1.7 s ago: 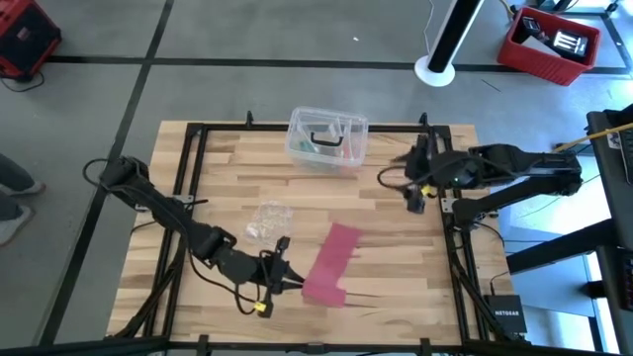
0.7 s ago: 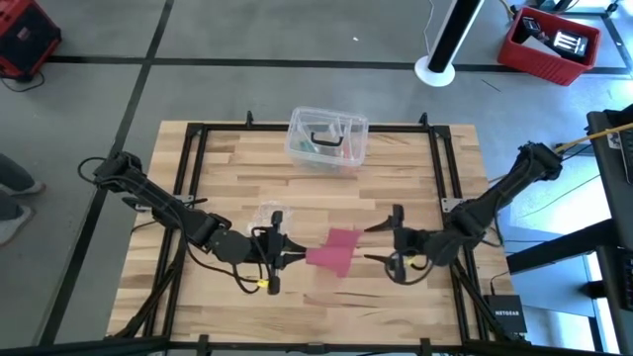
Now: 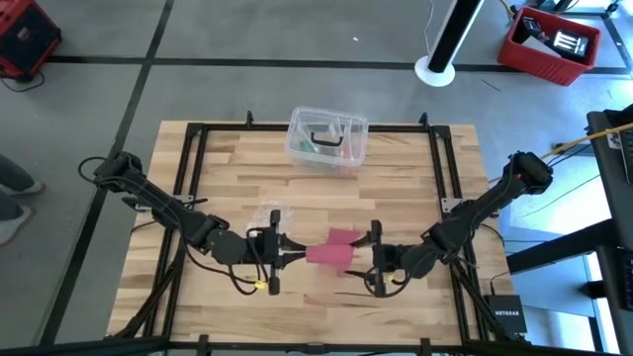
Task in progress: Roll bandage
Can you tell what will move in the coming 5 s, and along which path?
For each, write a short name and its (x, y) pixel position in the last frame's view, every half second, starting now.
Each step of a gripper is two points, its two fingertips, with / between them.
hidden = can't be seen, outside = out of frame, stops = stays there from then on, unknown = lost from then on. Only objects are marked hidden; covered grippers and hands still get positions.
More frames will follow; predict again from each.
pink bandage: (334, 251) (334, 251) (334, 250) (332, 256) (321, 278) (319, 276) (326, 255) (329, 243) stops
robot's left gripper: (313, 252)/(313, 253) (313, 252)/(313, 253) (313, 252)/(313, 253) (312, 256)/(312, 258) (293, 308)/(293, 309) (289, 297)/(288, 298) (307, 237)/(307, 239) stops
robot's right gripper: (344, 272)/(344, 248) (344, 273)/(343, 249) (339, 275)/(339, 252) (325, 262)/(325, 249) (330, 233)/(330, 232) (329, 232)/(329, 232) (327, 251)/(327, 248) (331, 250)/(332, 234) (331, 256)/(330, 243) (331, 256)/(330, 242) (330, 245)/(331, 240)

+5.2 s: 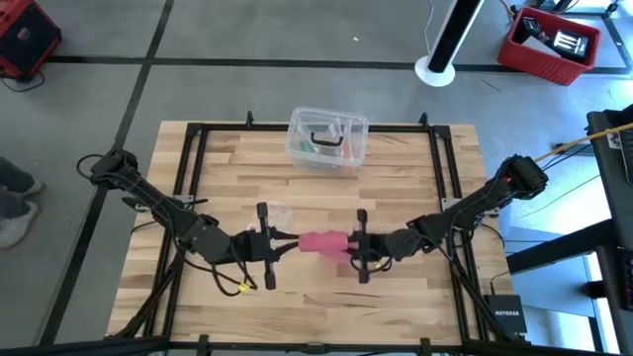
pink bandage: (327, 244) (331, 249) (337, 263) (333, 261) (321, 268) (315, 254) (318, 245) (318, 244) (317, 244) (317, 242) (318, 238)
robot's left gripper: (306, 240)/(306, 241) (310, 228)/(310, 229) (315, 215)/(316, 216) (314, 222)/(314, 223) (315, 245)/(315, 246) (311, 260)/(311, 261) (309, 266)/(309, 267) (307, 266)/(307, 267) (305, 260)/(305, 261) stops
robot's right gripper: (330, 246)/(330, 245) (337, 272)/(337, 272) (337, 291)/(337, 291) (333, 297)/(333, 297) (320, 270)/(320, 270) (311, 224)/(311, 224) (315, 204)/(316, 202) (314, 218)/(319, 201) stops

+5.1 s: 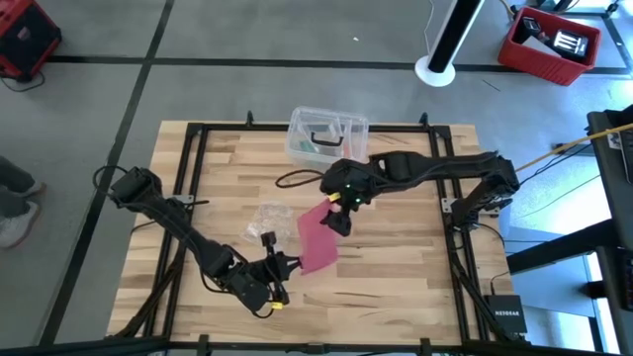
pink bandage: (318, 237) (318, 253) (319, 264) (321, 267) (328, 271) (331, 268) (325, 259) (329, 262) (327, 258) (326, 252) (327, 252)
robot's left gripper: (302, 261)/(302, 262) (302, 262)/(302, 263) (306, 265)/(306, 266) (307, 264)/(307, 265) (306, 264)/(307, 265) (307, 286)/(307, 287) (303, 299)/(303, 301) (305, 292)/(305, 293) (303, 280)/(303, 281) (300, 264)/(300, 265) (299, 262)/(299, 264)
robot's right gripper: (322, 221)/(328, 202) (355, 238)/(357, 214) (362, 282)/(364, 259) (333, 283)/(333, 267) (332, 293)/(332, 292) (335, 226)/(335, 226) (334, 211)/(335, 211) (342, 221)/(342, 221) (342, 231)/(342, 230) (339, 237)/(341, 224) (345, 250)/(343, 230)

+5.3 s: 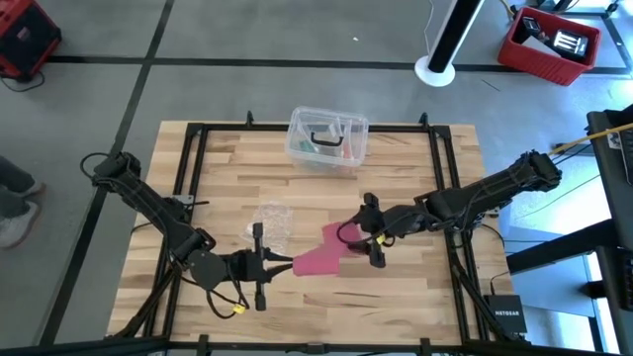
pink bandage: (327, 251) (323, 248) (318, 248) (311, 251) (308, 253) (317, 250) (320, 250) (320, 255) (318, 269) (317, 274) (318, 263)
robot's left gripper: (298, 262)/(298, 264) (298, 262)/(298, 264) (286, 261)/(286, 262) (285, 254)/(285, 255) (290, 243)/(290, 245) (305, 240)/(305, 242) (303, 245)/(303, 246) (303, 245)/(303, 247) (304, 268)/(304, 269) (279, 320)/(278, 322) (298, 254)/(298, 255)
robot's right gripper: (344, 246)/(344, 225) (337, 242)/(337, 221) (345, 248)/(344, 228) (342, 247)/(341, 226) (344, 249)/(343, 229) (331, 267)/(328, 246) (327, 266)/(325, 245) (324, 263)/(323, 243) (323, 248)/(323, 246) (319, 216)/(319, 215) (319, 241)/(319, 239)

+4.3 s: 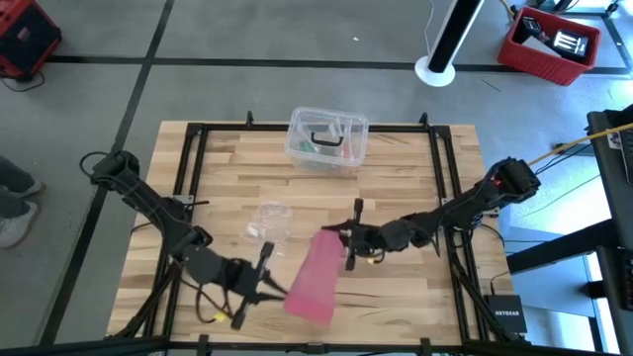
pink bandage: (316, 278) (317, 267) (318, 257) (315, 258) (315, 261) (316, 260) (316, 259) (318, 260) (321, 263) (321, 266) (317, 269)
robot's left gripper: (289, 304)/(289, 305) (291, 275)/(291, 276) (299, 251)/(299, 252) (297, 255)/(297, 256) (296, 258)/(296, 259) (296, 257)/(296, 258) (297, 256)/(297, 257) (296, 253)/(296, 254) (298, 239)/(298, 240) (299, 236)/(300, 237) (306, 239)/(306, 240)
robot's right gripper: (321, 226)/(321, 226) (320, 229)/(320, 229) (317, 249)/(317, 238) (329, 252)/(328, 239) (341, 261)/(340, 247) (328, 274)/(326, 254) (313, 271)/(313, 258) (318, 272)/(318, 271) (324, 292)/(323, 292) (326, 306)/(326, 306) (323, 313)/(323, 312)

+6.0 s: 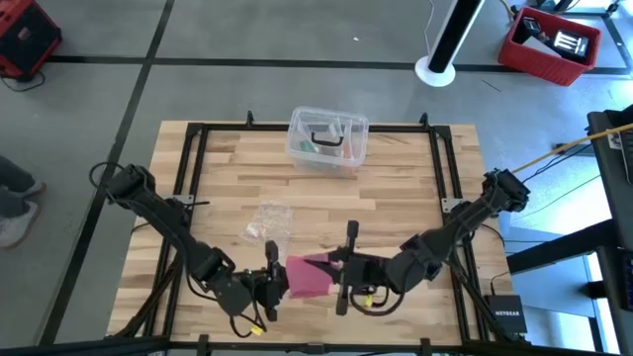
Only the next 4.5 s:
pink bandage: (310, 275) (312, 253) (315, 230) (306, 231) (306, 233) (317, 239) (327, 250) (335, 253) stops
clear plastic wrapper: (269, 225) (269, 225) (269, 225) (269, 225) (268, 205) (268, 192) stops
robot's left gripper: (304, 279)/(304, 280) (304, 281)/(304, 282) (304, 283)/(303, 284) (304, 282)/(304, 282) (303, 282)/(303, 282) (303, 282)/(303, 282) (305, 273)/(305, 275) (305, 265)/(306, 274) (300, 278)/(301, 287) (317, 272)/(317, 280)
robot's right gripper: (305, 255)/(305, 254) (299, 231)/(299, 231) (296, 215)/(296, 214) (297, 238)/(298, 222) (298, 239)/(300, 220) (323, 242)/(321, 223) (334, 244)/(336, 224) (376, 263)/(383, 242) (348, 295)/(351, 274) (332, 281)/(337, 262)

